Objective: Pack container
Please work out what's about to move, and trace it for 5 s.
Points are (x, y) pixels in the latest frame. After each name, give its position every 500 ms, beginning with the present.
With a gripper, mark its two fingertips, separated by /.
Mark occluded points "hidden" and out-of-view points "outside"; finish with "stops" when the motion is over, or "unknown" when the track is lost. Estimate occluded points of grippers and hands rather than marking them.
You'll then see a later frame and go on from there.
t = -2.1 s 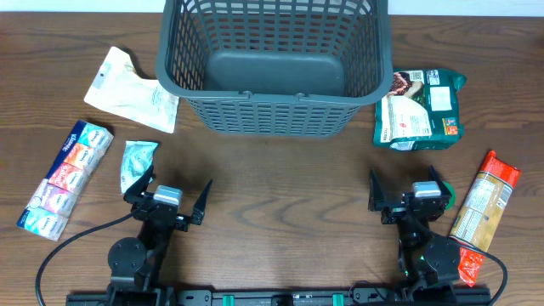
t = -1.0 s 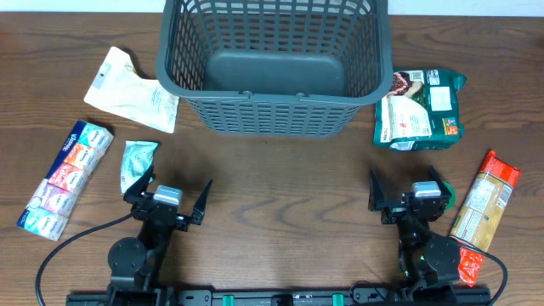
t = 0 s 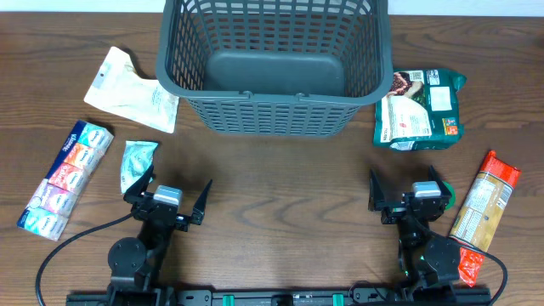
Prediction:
left gripper: (153, 166)/(212, 179) (153, 166)/(211, 179) (150, 167)/(209, 178) (129, 169)/(197, 175) (105, 166)/(185, 167) (102, 157)/(184, 159) (102, 157)/(184, 160) (102, 157)/(184, 159) (101, 157)/(182, 159) stops
right gripper: (371, 170)/(431, 166) (371, 169)/(431, 166) (368, 173)/(427, 170) (376, 180)/(441, 173) (403, 195)/(469, 178) (434, 193)/(488, 183) (444, 157)/(489, 186) (427, 165)/(464, 194) (419, 175)/(452, 203) (412, 186)/(439, 211) (415, 186)/(437, 208)

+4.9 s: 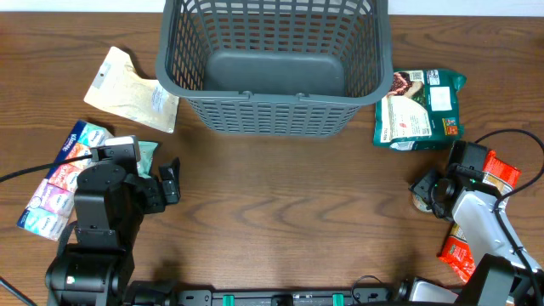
small jar with green lid: (432, 195) (440, 183) hidden hidden (306, 83) hidden hidden hidden (302, 91) stops
right gripper: (412, 188)/(434, 210) (424, 175)/(445, 198) (414, 79)/(433, 101) (362, 34)/(379, 53) (307, 68)/(328, 81) (284, 85)/(309, 94) (282, 90)/(312, 96) (278, 91)/(317, 97) (328, 72)/(370, 82) (461, 46)/(499, 60) (455, 87)/(475, 74)

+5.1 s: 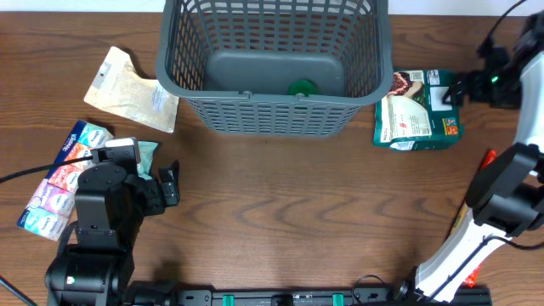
dark green coffee bag: (419, 109) (416, 107) (412, 101) (414, 106) (440, 70) (415, 47) (344, 53) (274, 58) (287, 68) (292, 75) (292, 75)
right gripper: (447, 99)/(462, 78) (414, 109)/(422, 88) (413, 106)/(420, 95) (418, 109)/(423, 101) (451, 82)/(455, 71) (429, 63)/(434, 52) (358, 65)/(364, 56) (287, 68)/(293, 59) (280, 82)/(303, 68) (406, 15)/(421, 0) (513, 81)/(541, 95)

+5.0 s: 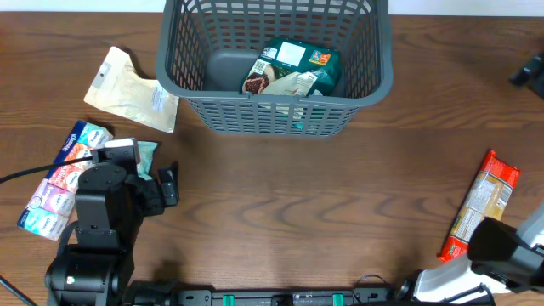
orange spaghetti pack: (480, 217) (480, 217) (480, 217) (480, 217) (481, 216) (481, 208) (469, 151) (394, 88) (284, 40) (262, 56) (265, 76)
left gripper: (97, 162)/(176, 162) (76, 166)/(153, 153) (59, 172)/(132, 148) (58, 173)/(131, 148) (58, 173)/(131, 148) (58, 173)/(131, 148) (58, 173)/(131, 148) (58, 174)/(131, 149) stops
right gripper: (513, 81)/(541, 95) (505, 142)/(528, 165) (472, 186)/(501, 219) (464, 192)/(494, 224) (466, 196)/(492, 222) (473, 196)/(491, 216) (461, 142)/(480, 155) (387, 82)/(405, 84) (279, 39)/(293, 28) (259, 62)/(272, 47) (245, 76)/(273, 80)

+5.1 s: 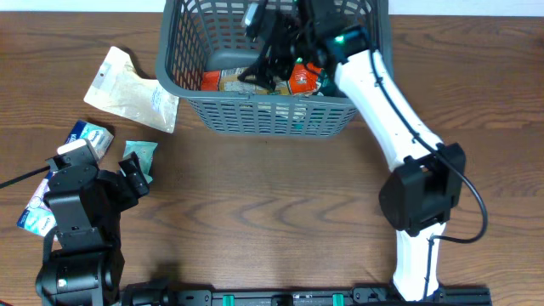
small light teal packet: (138, 166) (138, 166) (138, 166) (138, 166) (138, 166) (138, 166) (140, 166) (141, 167) (164, 73) (229, 13) (260, 26)
left gripper: (60, 176)/(133, 152) (58, 177)/(131, 154) (85, 156)/(146, 151) (99, 153)/(152, 150) (108, 154)/(155, 150) (116, 156)/(154, 152) (123, 157)/(151, 155) (130, 159)/(147, 157) (149, 74)/(163, 78) (210, 18)/(222, 26) (243, 23)/(259, 36)
right gripper: (241, 77)/(274, 87) (407, 20)/(436, 29) (440, 54)/(475, 66) (432, 79)/(469, 92) (425, 97)/(462, 110) (422, 104)/(459, 117) stops

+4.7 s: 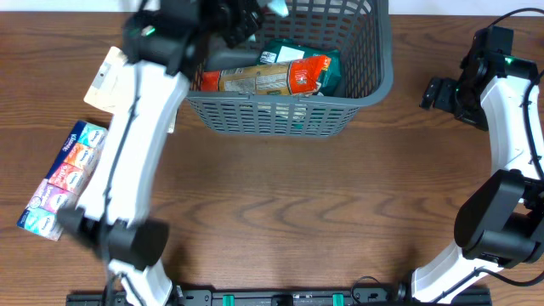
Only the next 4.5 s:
small light teal packet: (270, 10) (255, 33) (240, 57) (235, 63) stops
beige flat pouch: (131, 94) (131, 94) (131, 94) (131, 94) (131, 94) (132, 94) (134, 96) (136, 98) (136, 100) (84, 32)
left gripper: (252, 14)/(262, 23) (238, 28)/(258, 42) (225, 43)/(254, 61) (119, 32)/(164, 42) (74, 23)/(115, 29) (86, 37)/(117, 39) (108, 66)/(132, 62) (129, 95)/(147, 85) (135, 99)/(147, 92) (80, 32)/(95, 24)

